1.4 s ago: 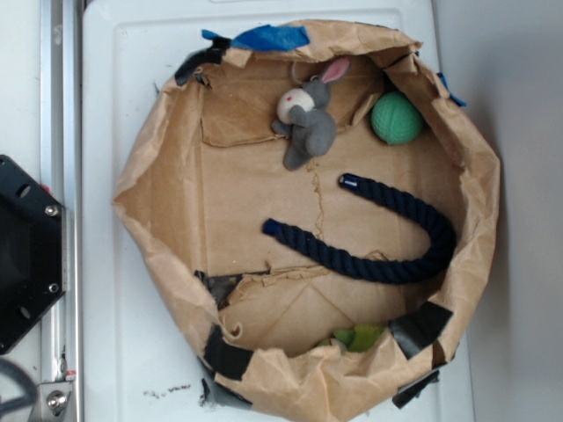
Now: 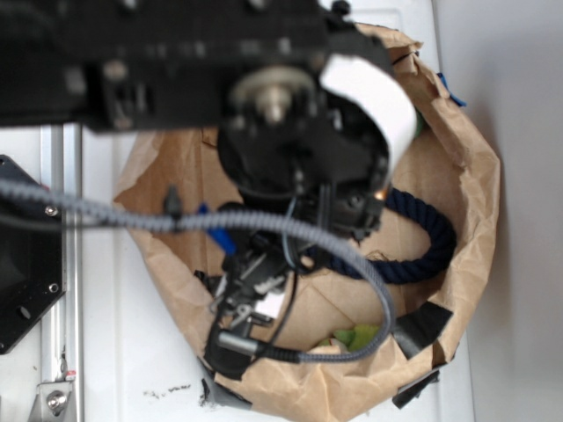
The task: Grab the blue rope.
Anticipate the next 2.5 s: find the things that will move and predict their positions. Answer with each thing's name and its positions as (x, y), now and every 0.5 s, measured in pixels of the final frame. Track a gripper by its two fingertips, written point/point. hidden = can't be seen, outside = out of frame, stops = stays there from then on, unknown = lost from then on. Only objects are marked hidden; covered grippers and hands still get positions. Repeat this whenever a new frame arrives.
dark blue rope: (380, 237) (380, 237) (380, 237) (384, 238) (401, 242) (401, 242)
robot's right gripper: (310, 190)/(276, 289) (309, 190)/(273, 288) (325, 196)/(289, 273) (345, 198)/(315, 262) (353, 214)/(338, 248) (352, 215)/(340, 244)

